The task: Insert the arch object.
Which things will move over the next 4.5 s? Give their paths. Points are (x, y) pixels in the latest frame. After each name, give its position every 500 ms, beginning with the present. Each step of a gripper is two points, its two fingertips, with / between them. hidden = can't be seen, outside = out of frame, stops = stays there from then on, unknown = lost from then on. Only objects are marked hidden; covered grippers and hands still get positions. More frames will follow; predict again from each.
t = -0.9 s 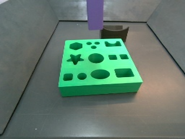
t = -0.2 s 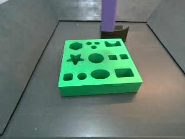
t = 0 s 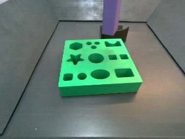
purple arch block: (112, 8) (114, 12) (119, 15) (121, 15) (119, 19) (119, 21) (118, 22) (115, 26) (117, 33) (117, 39)
gripper: outside outside (118, 3)/outside (119, 5)/(114, 2) (114, 11)/(112, 7) (110, 14)/(109, 10) (113, 15)/(112, 11) (110, 17)/(109, 14) (112, 25)/(111, 21) (112, 32)/(110, 27)

